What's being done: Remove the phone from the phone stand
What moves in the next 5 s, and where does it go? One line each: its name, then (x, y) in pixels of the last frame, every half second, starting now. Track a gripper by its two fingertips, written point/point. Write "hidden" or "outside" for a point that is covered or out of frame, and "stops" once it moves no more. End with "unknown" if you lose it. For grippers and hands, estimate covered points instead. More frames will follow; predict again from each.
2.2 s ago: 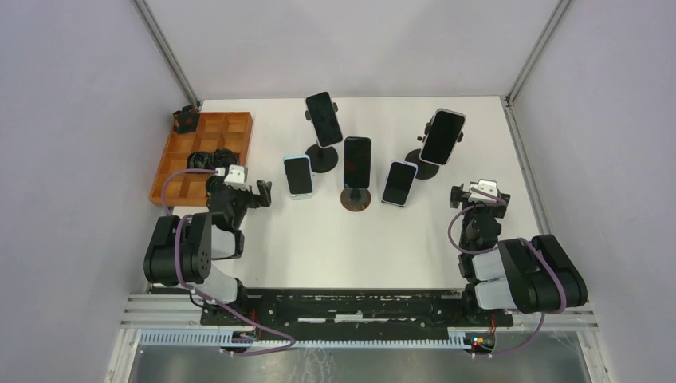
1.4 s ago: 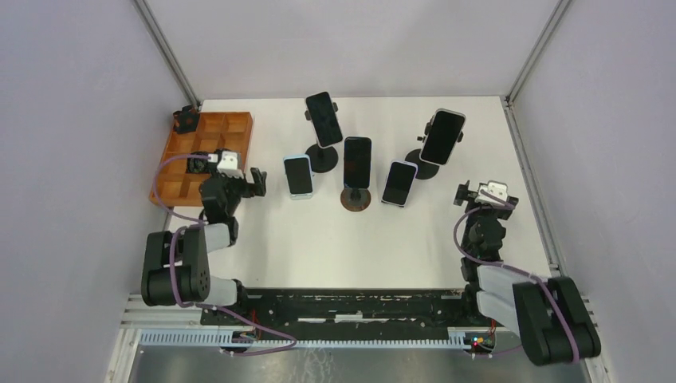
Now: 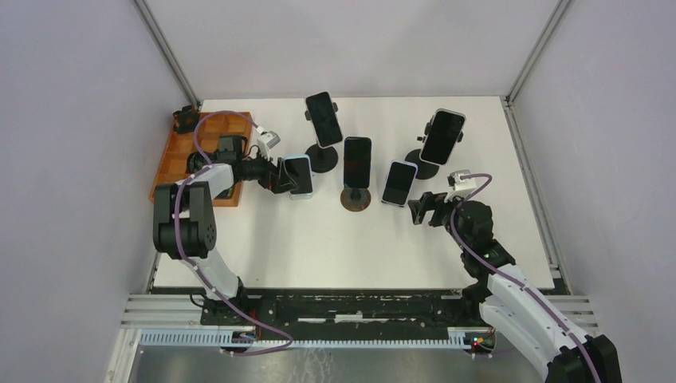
phone in light blue case: (299, 175) (299, 173) (298, 175) (292, 192) (288, 209) (288, 216) (293, 220) (294, 225) (296, 230) (291, 229) (290, 227)
small silver phone stand: (300, 184) (301, 182) (300, 185) (293, 203) (289, 220) (288, 226) (293, 232) (294, 238) (296, 244) (290, 244) (282, 243)
robot's left gripper: (284, 176)/(298, 186) (292, 181)/(297, 185) (298, 179)/(299, 180) (287, 207)/(287, 209) (282, 223)/(283, 225) (282, 228)/(283, 230) (280, 214)/(285, 236) (275, 201)/(281, 230) (278, 202)/(281, 236) (284, 214)/(284, 245) (284, 223)/(284, 228)
robot's right gripper: (409, 201)/(436, 197) (400, 204)/(423, 197) (388, 209)/(406, 200) (346, 219)/(359, 207) (299, 234)/(307, 218) (290, 233)/(291, 229) (300, 237)/(301, 235) (311, 243)/(310, 240) (298, 250)/(296, 247) (291, 249)/(289, 246) (285, 245)/(284, 242)

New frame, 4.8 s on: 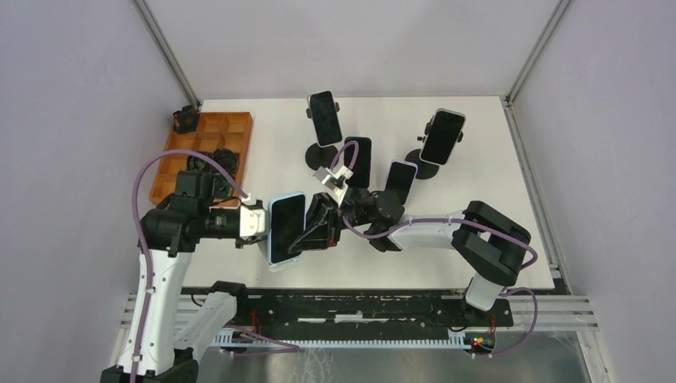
phone in light blue case: (286, 227) (296, 225) (306, 220) (335, 209) (313, 247) (298, 250) stops
robot's left gripper: (284, 224)/(284, 232) (283, 224)/(283, 230) (283, 225)/(283, 230) (281, 219)/(281, 224) (282, 214)/(281, 219) (281, 216)/(281, 221) (282, 219)/(282, 224) (283, 219)/(283, 224) (284, 219)/(284, 224) (284, 220)/(284, 225) (282, 210)/(279, 243)
robot's right gripper: (287, 249)/(285, 246) (288, 239)/(284, 230) (295, 225)/(294, 221) (328, 210)/(328, 207) (311, 255)/(312, 254) (289, 252)/(290, 251) (284, 247)/(301, 237) (301, 230)/(322, 215) (307, 244)/(309, 225) (282, 238)/(282, 234) (305, 229)/(305, 229)

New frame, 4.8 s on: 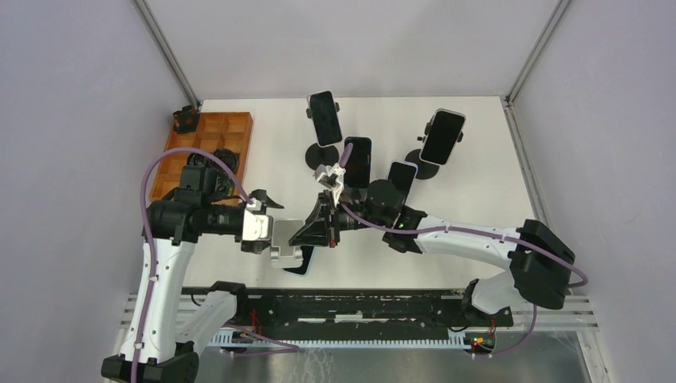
small silver phone stand: (286, 242) (298, 228) (297, 227) (299, 227) (285, 228) (281, 230) (281, 232) (281, 231) (281, 218) (281, 191) (281, 187)
robot's left gripper: (284, 209)/(282, 241) (283, 211)/(281, 242) (288, 219)/(288, 229) (290, 224)/(289, 229) (289, 209)/(289, 209) (278, 195)/(278, 197) (265, 215)/(262, 229) (274, 217)/(270, 227) (270, 220)/(270, 220) (270, 180)/(270, 180) (275, 166)/(271, 184)
robot's right gripper: (290, 238)/(290, 238) (309, 224)/(309, 224) (299, 228)/(299, 228) (297, 228)/(297, 226) (315, 219)/(325, 200) (334, 215)/(348, 195) (335, 233)/(349, 211) (339, 244)/(350, 223) (340, 240)/(348, 224) (342, 236)/(350, 221) (349, 227)/(363, 210)

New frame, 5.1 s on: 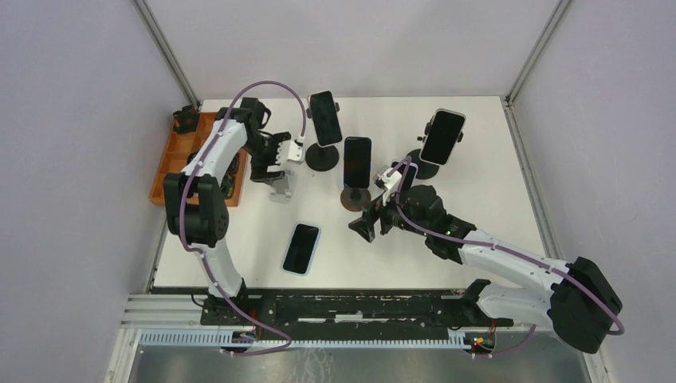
black phone: (357, 162) (357, 162) (357, 162) (357, 162) (354, 162) (354, 164) (354, 173) (342, 178) (329, 181) (319, 178) (316, 176)
phone stand with round wooden base: (356, 186) (356, 186) (356, 186) (356, 186) (354, 187) (354, 189) (351, 196) (329, 204) (310, 209) (300, 209) (295, 209)
robot's left gripper: (276, 158)/(272, 184) (268, 127)/(280, 158) (268, 141)/(285, 167) (266, 146)/(283, 174) (267, 150)/(283, 177) (268, 152)/(284, 181) (276, 170)/(288, 198) (288, 199)/(293, 229) (295, 193)/(299, 225) (300, 197)/(301, 222) (300, 204)/(300, 213)
robot's right gripper: (349, 224)/(366, 206) (348, 180)/(373, 168) (353, 173)/(378, 164) (343, 174)/(364, 165) (348, 171)/(359, 167) (349, 170)/(354, 169) (352, 183)/(355, 182) (340, 185)/(341, 184) (320, 188)/(319, 186) (305, 191)/(305, 189) (305, 185)/(305, 183)

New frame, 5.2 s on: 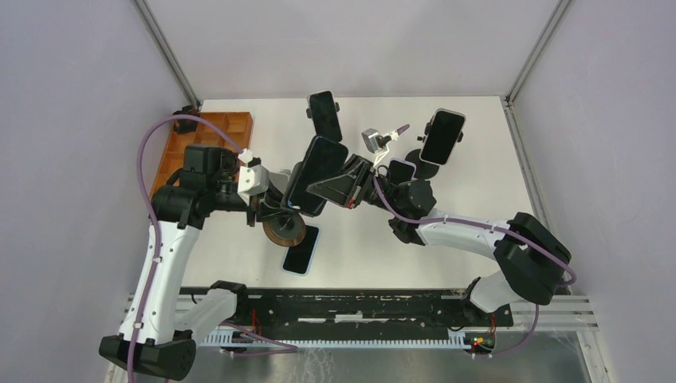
black phone: (317, 176) (312, 179) (311, 185) (325, 192) (347, 204) (355, 223) (342, 240) (344, 247) (335, 252) (323, 253) (317, 253)
robot's right gripper: (306, 186)/(305, 185) (303, 191)/(301, 189) (300, 194)/(298, 192) (318, 179)/(314, 176) (349, 181)/(347, 179) (337, 218)/(338, 218) (321, 229)/(331, 230) (338, 228)/(363, 225) (333, 244)/(356, 237) (313, 247)/(334, 241) (319, 212)/(334, 200)

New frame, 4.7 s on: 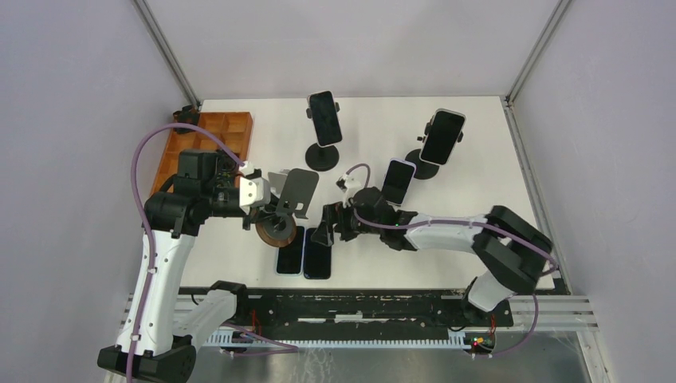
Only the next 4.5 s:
phone stand with round wooden base: (287, 208) (286, 222) (291, 229) (317, 206) (325, 200) (322, 193) stops
robot's left gripper: (292, 209)/(293, 211) (293, 220)/(292, 223) (293, 222)/(292, 238) (290, 203)/(291, 240) (277, 186)/(288, 218) (276, 185)/(288, 218) (273, 179)/(286, 212) stops
robot's right gripper: (313, 237)/(333, 229) (317, 216)/(319, 197) (297, 207)/(297, 207) (315, 192)/(315, 192) (317, 185)/(317, 185) (314, 177)/(314, 177) (315, 178)/(328, 162) (362, 197)/(383, 180) (394, 203)/(419, 197) (390, 191)/(408, 189)

